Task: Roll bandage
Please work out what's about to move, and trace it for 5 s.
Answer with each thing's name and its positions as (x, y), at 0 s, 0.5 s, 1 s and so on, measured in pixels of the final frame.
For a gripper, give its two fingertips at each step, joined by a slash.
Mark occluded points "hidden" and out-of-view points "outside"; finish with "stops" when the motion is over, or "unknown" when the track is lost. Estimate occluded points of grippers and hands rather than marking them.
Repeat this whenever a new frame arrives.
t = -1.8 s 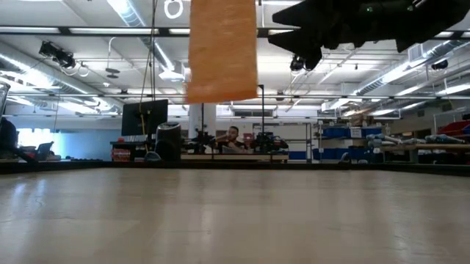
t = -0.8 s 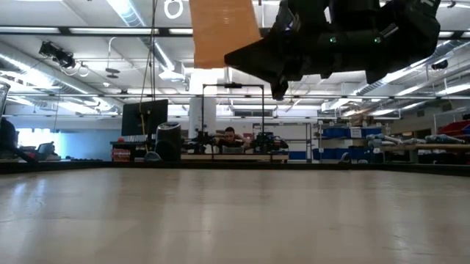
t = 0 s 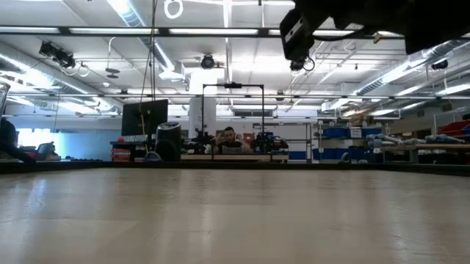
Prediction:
orange bandage: hidden hidden (221, 45) (238, 35) (242, 26) (244, 33) (245, 42) (238, 42) (223, 43) (214, 44) (221, 46)
robot's left gripper: outside (176, 65)/(176, 65) (190, 87)/(190, 88) (216, 43)/(216, 44) outside outside outside outside outside stops
robot's right gripper: outside outside outside outside (234, 12)/(234, 12) (219, 65)/(221, 68) (239, 39)/(245, 47) (278, 70)/(280, 80) (259, 38)/(256, 55) (237, 39)/(236, 61) (249, 39)/(247, 63)

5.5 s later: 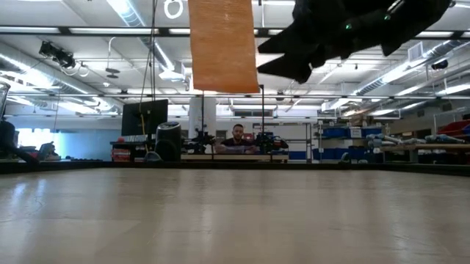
orange bandage: (223, 45) (227, 44) (228, 26) (225, 31) (221, 36) (229, 19) (236, 2) (227, 18) (223, 29) (222, 23) (227, 15)
robot's left gripper: outside outside outside (194, 23)/(194, 23) (194, 57)/(194, 58) (203, 38)/(203, 39) outside outside outside outside outside
robot's right gripper: (257, 52)/(255, 71) (225, 55)/(222, 78) (225, 32)/(225, 32) outside outside outside outside (210, 17)/(214, 26) (232, 12)/(238, 24) (271, 12)/(269, 31) outside/(244, 10)

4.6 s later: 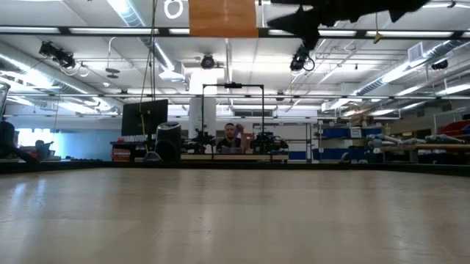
orange bandage: (222, 18) (228, 14) (223, 10) hidden (213, 21) (219, 16) (235, 4) (241, 2) (243, 3) hidden hidden
robot's left gripper: outside outside outside outside (188, 26)/(188, 26) (190, 23)/(190, 24) outside outside outside outside outside
robot's right gripper: outside/(266, 20) outside/(237, 10) (218, 9)/(217, 10) outside outside outside outside outside outside outside outside

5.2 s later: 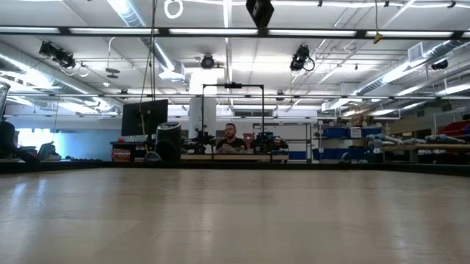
orange bandage: hidden hidden (227, 7) (225, 20) (222, 32) (179, 80) (109, 157) (78, 163) (84, 164) stops
clear plastic bin: (1, 110) (1, 110) (1, 110) (1, 110) (1, 110) (1, 110) (1, 110) (1, 110) (1, 110) (3, 113) (11, 120)
robot's left gripper: outside outside outside (194, 9)/(193, 10) (197, 15)/(196, 16) (199, 9)/(199, 9) (209, 57)/(209, 57) (169, 81)/(169, 81) (103, 129)/(100, 130) (90, 153)/(80, 156) (121, 123)/(111, 126)
robot's right gripper: outside outside outside outside (206, 19)/(206, 20) (242, 10)/(243, 14) (268, 45)/(270, 49) (268, 55)/(269, 61) (267, 48)/(267, 54) (266, 46)/(266, 52) (282, 9)/(280, 20)

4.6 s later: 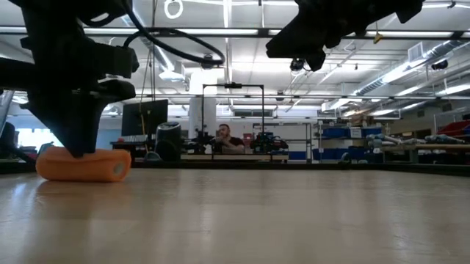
orange bandage: (84, 164) (84, 164) (84, 164) (88, 163) (98, 161) (108, 160) (119, 160) (130, 161) (142, 163) (149, 164) (149, 164)
clear plastic bin: (4, 114) (12, 122) (21, 130) (27, 134) (30, 132) (32, 130) (35, 127) (39, 123) (43, 120) (54, 121) (64, 132)
pink bandage roll in plastic bag: hidden hidden hidden hidden hidden hidden hidden hidden hidden (10, 129) (25, 148)
robot's left gripper: (91, 159)/(80, 161) (123, 115)/(114, 117) (123, 95)/(113, 96) (115, 142)/(97, 143) (108, 162)/(82, 160) (111, 161)/(100, 161) (154, 136)/(148, 138) (164, 137)/(158, 138) (165, 152)/(149, 158) (170, 147)/(158, 154) (188, 103)/(178, 108)
robot's right gripper: (266, 47)/(266, 53) (290, 4)/(287, 17) (336, 68)/(331, 79) (336, 68)/(329, 84) (335, 67)/(327, 83) (334, 66)/(327, 82) (333, 64)/(325, 80) (327, 57)/(319, 73) (321, 55)/(314, 70) (317, 53)/(310, 68) (316, 51)/(309, 67)

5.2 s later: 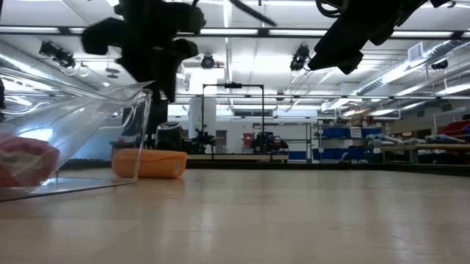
clear plastic bin: (66, 136) (66, 136) (66, 136) (66, 128) (114, 90) (260, 84) (286, 128) (289, 140) (283, 141) (286, 142) (308, 144)
pink bandage roll in plastic bag: (31, 155) (31, 155) (32, 155) (44, 148) (137, 105) (254, 101) (278, 140) (276, 142) (273, 156) (275, 157) (295, 158)
robot's left gripper: (171, 103)/(158, 105) (130, 78)/(112, 71) (107, 115)/(87, 111) (92, 117)/(91, 117) (149, 71)/(149, 71) (224, 91)/(224, 91) (256, 121)/(256, 121) (260, 115)/(261, 116) (260, 115)/(261, 116) (255, 97)/(256, 95) (254, 68)/(250, 59)
robot's right gripper: (317, 51)/(310, 66) (317, 49)/(310, 64) (317, 49)/(310, 64) (317, 48)/(310, 64) (324, 26)/(314, 45) outside/(320, 10) (290, 56)/(290, 64) (289, 82)/(292, 86) (287, 108)/(290, 111) (290, 140)/(293, 140) (299, 139)/(303, 138)

